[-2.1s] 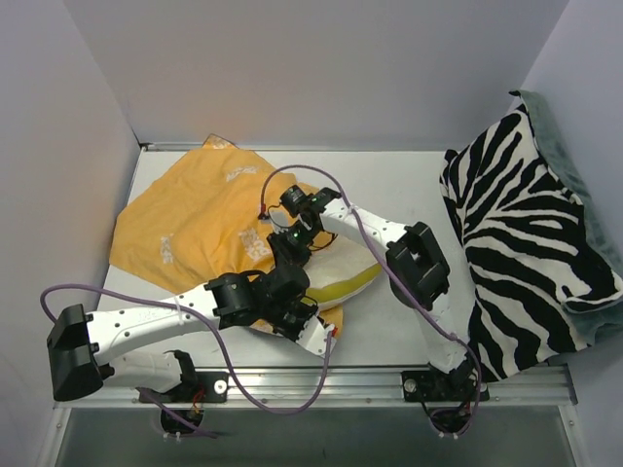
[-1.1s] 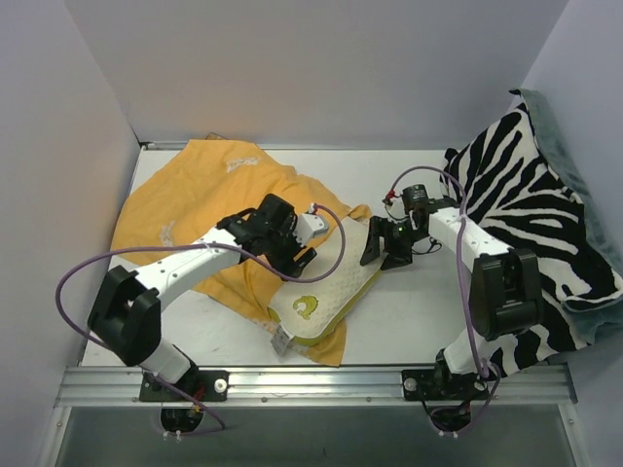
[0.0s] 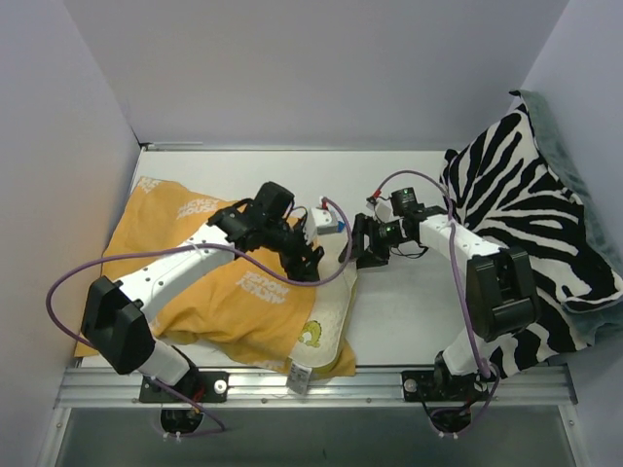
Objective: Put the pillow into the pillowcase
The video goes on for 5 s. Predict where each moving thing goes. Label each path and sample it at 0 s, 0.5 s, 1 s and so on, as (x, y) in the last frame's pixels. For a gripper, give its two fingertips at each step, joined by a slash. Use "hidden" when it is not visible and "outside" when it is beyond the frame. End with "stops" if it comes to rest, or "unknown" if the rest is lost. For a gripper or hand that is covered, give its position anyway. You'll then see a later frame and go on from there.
white pillow with green edge: (272, 292) (272, 290) (264, 290) (259, 289) (262, 290) (263, 290) (254, 242) (255, 238) (254, 238) (257, 220) (255, 212)
yellow and blue Mickey pillowcase: (216, 280) (216, 280) (210, 280) (207, 280) (208, 280) (209, 278) (227, 225) (229, 219) (228, 219) (240, 217) (244, 211)
robot's left gripper: (314, 257)/(320, 278) (314, 208)/(330, 224) (330, 223)/(330, 223) (319, 199)/(339, 213) (291, 210)/(310, 223) (319, 229)/(319, 229) (345, 201)/(353, 202) (307, 193)/(324, 213) (324, 238)/(330, 268) (315, 220)/(315, 220) (321, 208)/(321, 208)
robot's right gripper: (341, 258)/(354, 265) (347, 254)/(367, 264) (338, 262)/(340, 264) (332, 261)/(334, 263) (338, 268)/(340, 270) (337, 268)/(339, 270) (328, 248)/(331, 251) (367, 218)/(387, 225) (349, 214)/(368, 215) (360, 231)/(362, 231) (380, 216)/(395, 220)

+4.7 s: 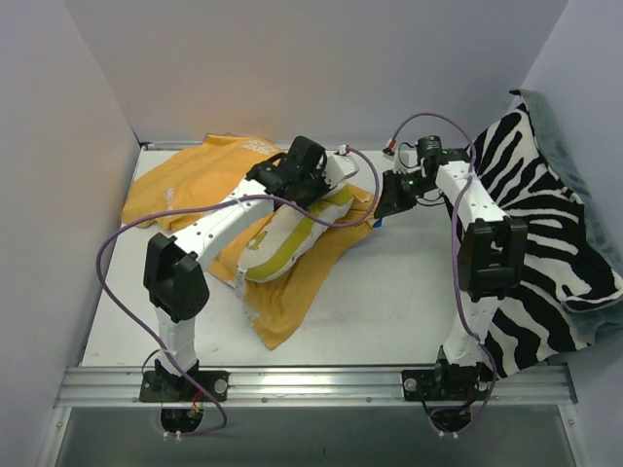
white pillow with green edge: (259, 209) (253, 214) (253, 214) (258, 225) (284, 226) (283, 228) (281, 237) (280, 241) (279, 239) stops
yellow and blue Mickey pillowcase: (248, 216) (241, 208) (241, 208) (245, 218) (258, 222) stops
robot's left gripper: (312, 197)/(312, 197) (322, 211)/(322, 211) (326, 215)/(326, 215) (314, 232)/(314, 232) (343, 229)/(343, 229) (307, 214)/(323, 218) (291, 205)/(309, 218) (309, 230)/(320, 245) (324, 219)/(336, 234) (330, 214)/(344, 226) (369, 229)/(369, 229)
robot's right gripper: (376, 217)/(378, 216) (385, 250)/(405, 262) (338, 244)/(355, 256) (356, 258)/(358, 259) (386, 267)/(387, 268) (392, 250)/(394, 251) (392, 248)/(410, 253) (368, 252)/(382, 262) (362, 251)/(364, 253) (362, 254)/(364, 255) (358, 238)/(360, 240)

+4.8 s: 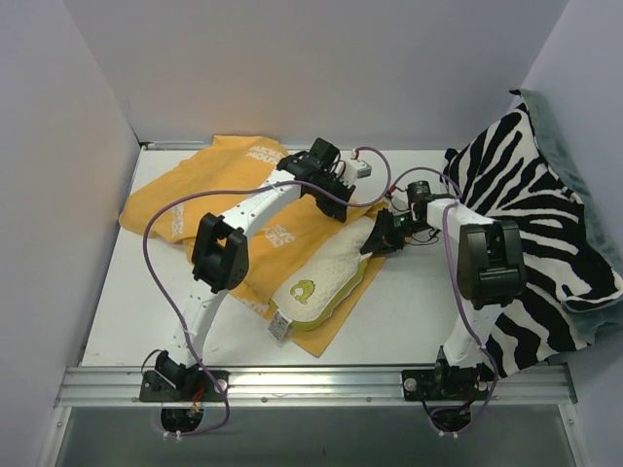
white pillow with green edge: (277, 237) (277, 233) (277, 228) (275, 224) (270, 231) (255, 272) (247, 278) (242, 283) stops
yellow and blue Mickey pillowcase: (255, 227) (256, 223) (257, 220) (256, 221) (247, 234) (218, 284) (212, 289) (207, 291) stops
robot's left gripper: (346, 221)/(346, 221) (371, 223)/(373, 226) (276, 238)/(292, 255) (268, 269)/(277, 279) (321, 280)/(321, 280) (317, 280)/(319, 290) (264, 195)/(285, 204) (253, 202)/(273, 209) (318, 209)/(318, 209) (264, 195)/(290, 200) (260, 227)/(261, 227)
robot's right gripper: (361, 252)/(363, 253) (358, 218)/(360, 220) (376, 227)/(393, 243) (331, 269)/(343, 278) (318, 218)/(319, 222) (304, 264)/(306, 267) (321, 266)/(332, 271) (305, 237)/(318, 245) (302, 248)/(304, 250) (308, 252)/(310, 254) (310, 254)/(312, 256)

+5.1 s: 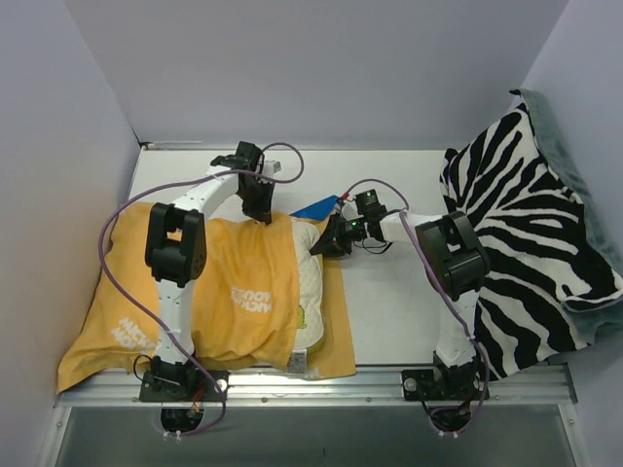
white pillow with green edge: (239, 287) (245, 237) (253, 244) (261, 251) (269, 259) (272, 264) (272, 261) (268, 238) (272, 218) (270, 215) (266, 205)
yellow and blue Mickey pillowcase: (204, 295) (232, 232) (238, 241) (245, 250) (251, 260) (245, 266) (247, 264) (256, 240) (259, 223) (251, 219) (247, 211)
robot's left gripper: (273, 224)/(273, 224) (319, 205)/(319, 205) (312, 201)/(332, 206) (295, 193)/(305, 200) (317, 213)/(319, 214) (294, 183)/(313, 190) (330, 217)/(330, 217) (325, 189)/(344, 193) (223, 241)/(239, 264) (230, 279)/(229, 307) (278, 293)/(278, 293)
robot's right gripper: (310, 254)/(311, 256) (310, 244)/(312, 246) (329, 246)/(331, 248) (339, 246)/(349, 255) (337, 245)/(339, 247) (343, 249)/(345, 251) (342, 250)/(344, 252) (349, 228)/(353, 231) (338, 252)/(360, 268) (328, 263)/(333, 269) (315, 244)/(316, 246)

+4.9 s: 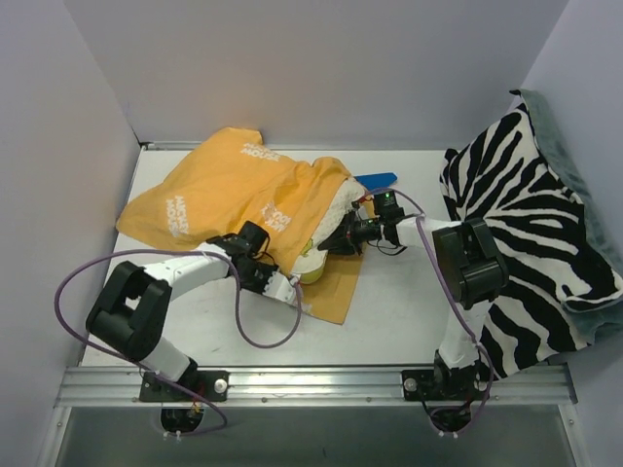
white pillow with green edge: (267, 205) (264, 202) (261, 199) (263, 198) (245, 230) (225, 269) (233, 278) (235, 282) (232, 281) (230, 281) (271, 270)
yellow and blue Mickey pillowcase: (247, 211) (247, 208) (246, 206) (247, 205) (232, 238) (214, 278) (220, 286) (223, 290) (219, 289) (217, 290) (266, 276)
robot's left gripper: (266, 287)/(266, 287) (319, 307)/(317, 312) (251, 285)/(241, 316) (268, 255)/(262, 279) (311, 286)/(311, 286) (301, 298)/(295, 317) (280, 221)/(296, 239) (297, 204)/(313, 224) (285, 216)/(299, 232) (262, 206)/(282, 217) (246, 212)/(265, 224)
robot's right gripper: (318, 248)/(319, 251) (295, 256)/(296, 259) (314, 238)/(315, 240) (316, 239)/(317, 242) (305, 234)/(305, 237) (298, 270)/(300, 273) (316, 279)/(324, 284) (335, 221)/(349, 228) (317, 235)/(333, 237) (326, 247)/(329, 247) (364, 287)/(366, 287)

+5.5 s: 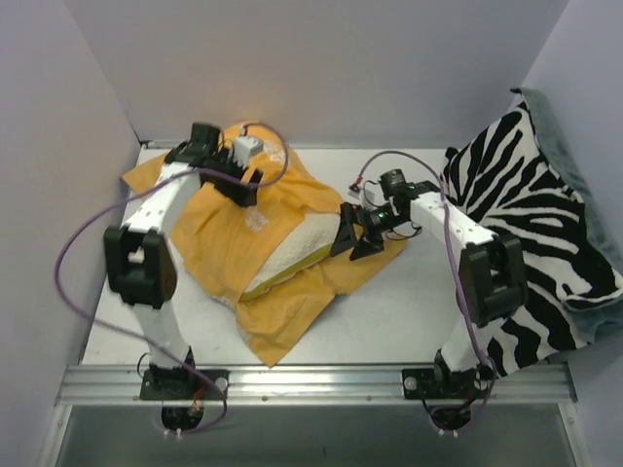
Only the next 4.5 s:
white pillow with green edge: (256, 220) (257, 215) (257, 215) (269, 197) (341, 129) (342, 198) (319, 187) (331, 129) (304, 212) (303, 229)
yellow and blue Mickey pillowcase: (258, 232) (259, 228) (259, 228) (270, 202) (355, 119) (353, 170) (324, 158) (333, 99) (311, 214) (308, 236)
robot's left gripper: (236, 189)/(256, 204) (251, 305)/(240, 338) (264, 326)/(247, 348) (269, 263)/(269, 263) (185, 58)/(185, 58) (185, 24)/(185, 24) outside outside (216, 226)/(216, 226) (249, 329)/(249, 329)
robot's right gripper: (331, 254)/(350, 259) (373, 238)/(400, 231) (372, 248)/(384, 245) (392, 193)/(394, 194) (554, 25)/(555, 25) (553, 30)/(554, 32) (478, 13)/(480, 14) outside (417, 233)/(419, 233) (417, 252)/(419, 252)

